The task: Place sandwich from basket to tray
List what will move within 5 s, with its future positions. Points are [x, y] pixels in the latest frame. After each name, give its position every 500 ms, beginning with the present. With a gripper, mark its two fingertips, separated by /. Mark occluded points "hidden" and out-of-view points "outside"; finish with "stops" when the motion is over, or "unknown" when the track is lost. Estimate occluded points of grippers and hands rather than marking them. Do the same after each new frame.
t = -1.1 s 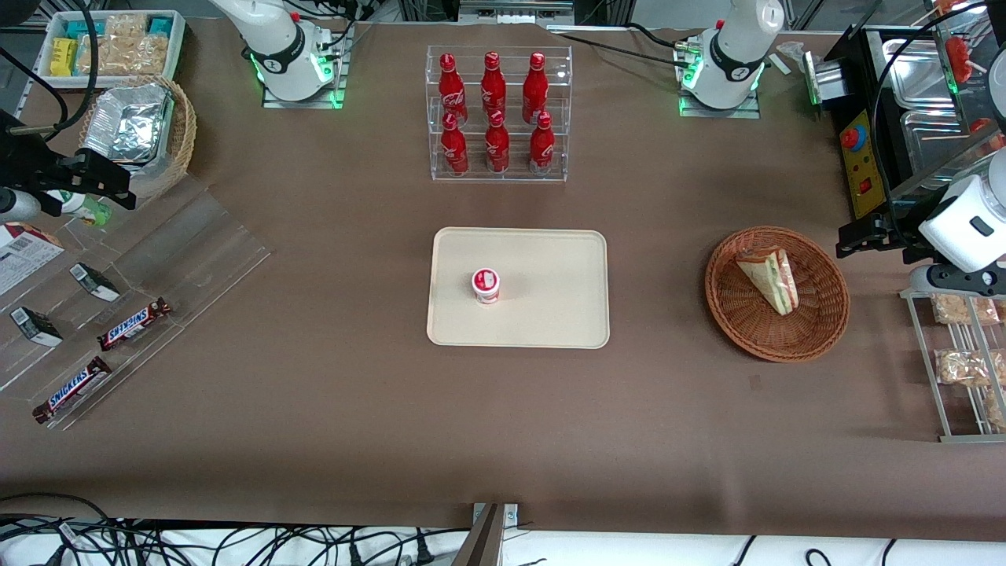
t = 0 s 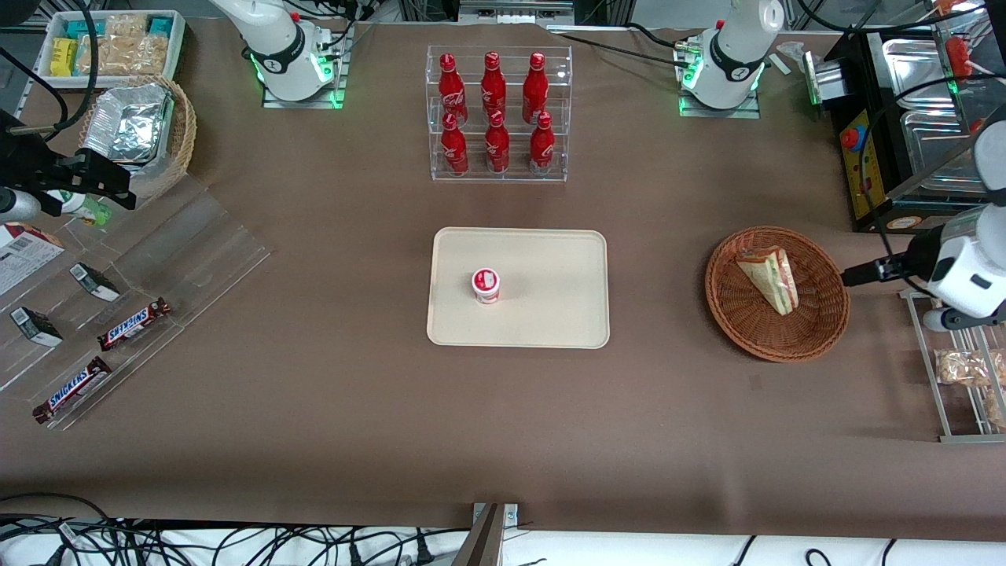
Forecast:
wrapped triangular sandwich: [770, 278] [770, 278] [770, 278] [770, 278] [770, 278] [770, 278] [773, 277] [778, 267] [726, 269] [673, 270] [633, 272]
gripper: [846, 278]/[899, 268] [804, 297]/[846, 279] [785, 293]/[821, 272] [772, 288]/[805, 266] [763, 284]/[794, 262] [762, 279]/[775, 270] [769, 269]/[778, 264] [781, 260]/[792, 255] [736, 258]/[748, 254] [669, 252]/[681, 251] [615, 253]/[627, 253]

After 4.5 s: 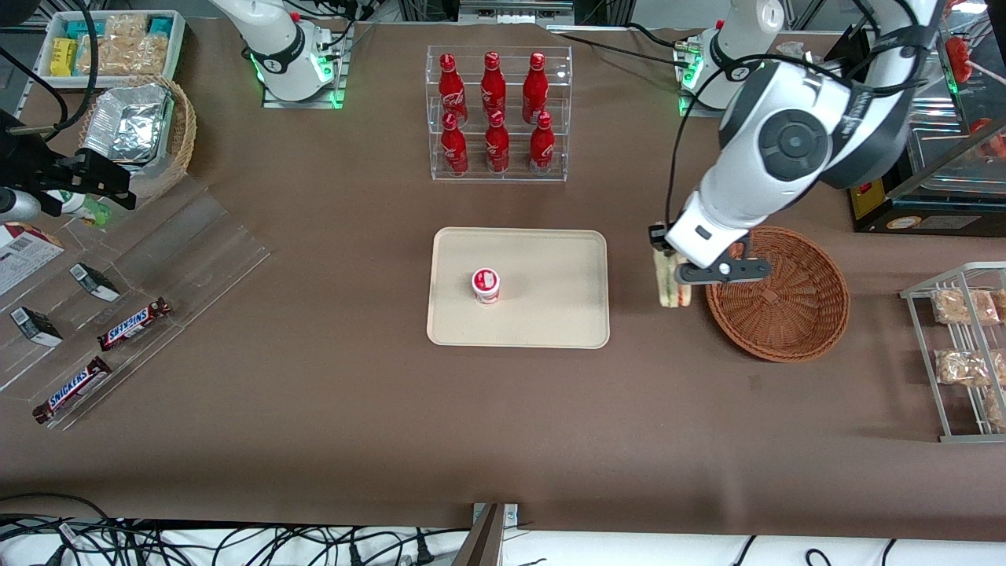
wrapped triangular sandwich: [671, 270] [632, 272] [592, 273] [572, 275] [562, 280] stops
gripper: [666, 251]/[679, 251] [613, 253]/[625, 253] [579, 255]/[590, 255] [556, 258]/[567, 258] [552, 265]/[563, 265] [550, 273]/[561, 273] [548, 272]/[559, 271] [541, 277]/[564, 275] [531, 284]/[574, 280] [548, 280]/[595, 273] [643, 259]/[698, 253]

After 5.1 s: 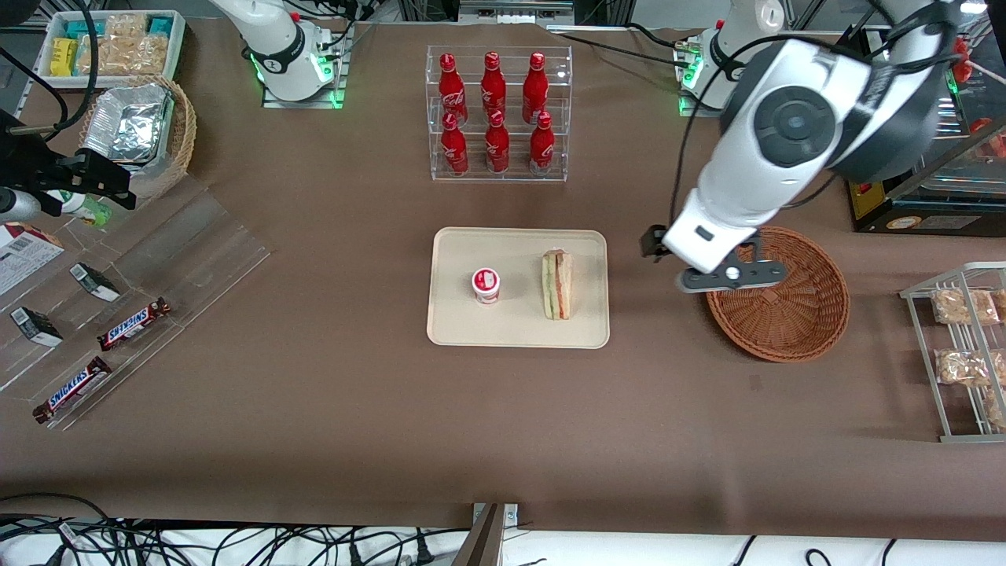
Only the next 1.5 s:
gripper: [656, 257]/[713, 252] [757, 269]/[816, 265] [814, 273]/[875, 271] [832, 276]/[892, 272]

